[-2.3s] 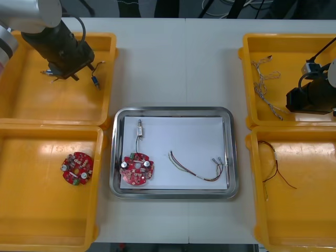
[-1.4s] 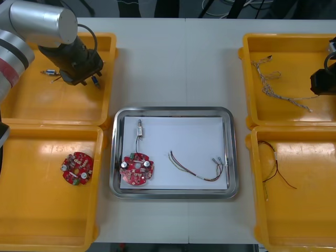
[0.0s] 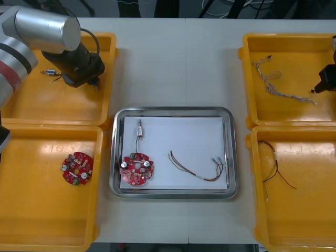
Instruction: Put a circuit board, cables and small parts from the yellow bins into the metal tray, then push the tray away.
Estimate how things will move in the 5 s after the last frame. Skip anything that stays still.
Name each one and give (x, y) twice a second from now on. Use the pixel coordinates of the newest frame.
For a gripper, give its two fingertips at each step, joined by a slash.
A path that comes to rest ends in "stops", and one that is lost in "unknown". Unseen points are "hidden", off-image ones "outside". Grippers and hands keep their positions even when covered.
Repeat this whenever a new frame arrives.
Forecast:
blue solenoid with black wire: (97, 76) (94, 71) (95, 66) (106, 80) (108, 85) (108, 87) (107, 87) (106, 90) (101, 97) (98, 100) (97, 100)
robot's left gripper: (98, 81)/(94, 83) (95, 74)/(90, 77) (95, 70)/(89, 72) (107, 83)/(102, 85) (110, 89)/(104, 91) (109, 90)/(104, 92) (109, 90)/(103, 92) (106, 93)/(101, 95) (100, 103)/(94, 104) stops
robot's right gripper: (316, 93)/(333, 92) (298, 85)/(313, 77) (289, 94)/(298, 81) (289, 101)/(298, 90) (285, 104)/(293, 93) (284, 104)/(292, 93) (288, 103)/(296, 92) (284, 100)/(292, 90) (283, 96)/(286, 93) (284, 97)/(285, 97) (288, 92)/(289, 91)

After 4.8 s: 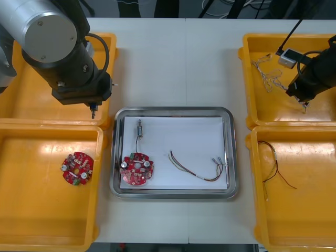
blue solenoid with black wire: (98, 101) (96, 99) (95, 98) (94, 99) (93, 101) (93, 102) (92, 103) stops
white twisted cable: (291, 91) (300, 88) (298, 92) (271, 106) (241, 117) (217, 123) (193, 129) stops
robot's left gripper: (99, 104)/(93, 105) (98, 104)/(92, 105) (96, 100)/(90, 101) (95, 102)/(89, 103) (94, 104)/(88, 105) (94, 105)/(88, 106) (93, 106)/(87, 107) stops
robot's right gripper: (287, 94)/(287, 94) (295, 87)/(295, 87) (301, 95)/(301, 95) (271, 112)/(271, 112) (229, 118)/(229, 117) (198, 125)/(198, 125) (191, 131)/(191, 131) (192, 135)/(192, 135) (194, 145)/(192, 128) (205, 142)/(202, 124) (203, 125)/(202, 104)

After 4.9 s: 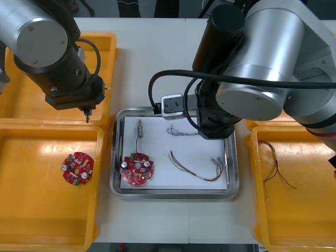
blue solenoid with black wire: (92, 105) (92, 105) (108, 107) (128, 111) (157, 122) (159, 128) stops
robot's left gripper: (93, 108)/(86, 109) (93, 108)/(86, 109) (96, 109)/(90, 110) (132, 114)/(126, 115) (158, 125)/(152, 126) (159, 132)/(154, 132) (163, 131)/(148, 131) (164, 130)/(147, 131) (134, 121)/(115, 123) (99, 118)/(79, 120) (67, 129)/(47, 130)
robot's right gripper: (204, 129)/(203, 109) (231, 120)/(237, 100) (276, 118)/(290, 107) (310, 131)/(330, 126) (332, 157)/outside (329, 155)/outside (332, 151)/outside (332, 151)/outside (316, 151)/(335, 150) (272, 147)/(288, 136) (225, 160)/(236, 143)

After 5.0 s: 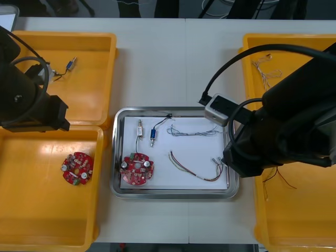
blue solenoid with black wire: (158, 130) (158, 130) (158, 130) (158, 130) (158, 130) (158, 130) (158, 130) (157, 129) (155, 127) (153, 125) (154, 118)
white twisted cable: (194, 130) (194, 130) hidden (194, 130) (194, 130) (194, 130) (194, 130) (193, 129) (192, 127) (190, 124) (190, 117)
metal tray: (174, 153) (174, 153) (174, 153) (174, 153) (174, 153) (174, 153) (174, 153) (173, 152) (172, 149) (171, 147) (171, 139)
red circuit board: (137, 169) (137, 169) (137, 169) (137, 169) (137, 169) (137, 169) (137, 169) (137, 168) (135, 167) (134, 165) (135, 157)
silver solenoid with black wire: (139, 134) (139, 134) (139, 134) (139, 134) (139, 134) (139, 134) (139, 134) (138, 134) (137, 132) (135, 131) (136, 123)
multicoloured wire harness: (196, 167) (196, 167) hidden (196, 167) (196, 167) (196, 167) (196, 167) (195, 166) (194, 163) (192, 160) (193, 152)
robot's left gripper: (67, 129)/(47, 130) (38, 138)/(17, 139) (32, 139)/(10, 140) stops
robot's right gripper: (225, 160)/(236, 143) (191, 177)/(197, 157) (184, 192)/(186, 172) (178, 197)/(179, 177) (174, 204)/(175, 184) (171, 203)/(173, 184) (171, 203)/(173, 185) (172, 204)/(173, 186) (172, 198)/(173, 191) (168, 197)/(168, 191) (173, 183)/(173, 177)

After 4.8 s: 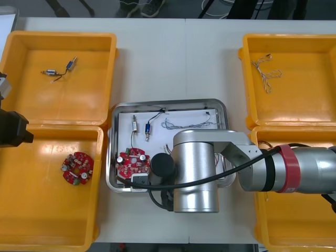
blue solenoid with black wire: (152, 124) (157, 109) (160, 92) (162, 73) (165, 57) (166, 46) (165, 40) stops
white twisted cable: (189, 122) (192, 108) (195, 93) (196, 74) (197, 59) (197, 48) (197, 43) stops
metal tray: (170, 145) (173, 129) (176, 112) (177, 90) (178, 74) (177, 62) (177, 55) stops
red circuit board: (133, 164) (137, 146) (141, 127) (143, 104) (144, 86) (145, 74) (144, 67) stops
silver solenoid with black wire: (134, 130) (139, 114) (143, 97) (145, 76) (148, 59) (150, 48) (150, 42) stops
multicoloured wire harness: (192, 159) (195, 143) (197, 126) (197, 104) (197, 89) (197, 78) hidden hidden hidden (196, 69) (196, 69)
robot's right gripper: (170, 191)/(170, 184) (175, 173)/(175, 167) (174, 154)/(174, 149) (176, 127)/(176, 122) (174, 109)/(175, 105) (172, 94)/(173, 90) (172, 86)/(172, 82) (171, 91)/(173, 76) (171, 104)/(173, 88) (173, 112)/(175, 93) (185, 130)/(193, 111)

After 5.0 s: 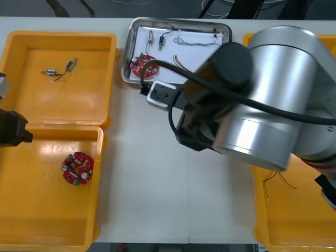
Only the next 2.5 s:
robot's right gripper: (185, 130)/(193, 111) (240, 135)/(257, 124) (300, 131)/(321, 126) (328, 131)/outside (330, 141)/outside (330, 142)/outside

